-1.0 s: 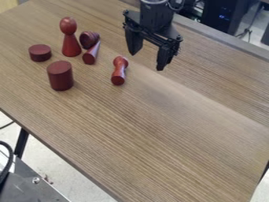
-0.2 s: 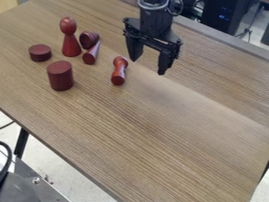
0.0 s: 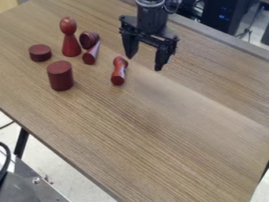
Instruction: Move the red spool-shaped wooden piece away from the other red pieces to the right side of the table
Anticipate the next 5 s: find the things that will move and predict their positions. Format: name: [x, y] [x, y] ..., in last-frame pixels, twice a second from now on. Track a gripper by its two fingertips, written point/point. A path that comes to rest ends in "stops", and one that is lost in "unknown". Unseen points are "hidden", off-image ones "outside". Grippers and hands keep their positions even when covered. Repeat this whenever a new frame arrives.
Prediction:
red spool-shaped wooden piece: [119, 70] [119, 70] [114, 70] [114, 69] [117, 69] [119, 70] [120, 70] [120, 71] [146, 54] [176, 63] [201, 84]
black robot gripper: [130, 59]/[158, 71] [122, 64]/[152, 71] [114, 66]/[145, 68] [111, 65]/[141, 68] [107, 66]/[137, 69] [106, 72]/[136, 74] [111, 79]/[135, 80] [111, 79]/[130, 80] [135, 59]/[153, 65] [165, 67]/[179, 74] [190, 88]/[200, 97]

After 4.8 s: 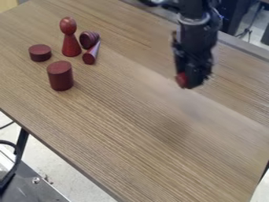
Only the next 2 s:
red spool-shaped wooden piece: [193, 75] [213, 97] [221, 112] [216, 111] [213, 110]
black robot gripper: [182, 79]/[192, 88] [203, 100]/[212, 109] [211, 114]/[220, 124] [202, 106]/[217, 125] [196, 102]/[215, 125]

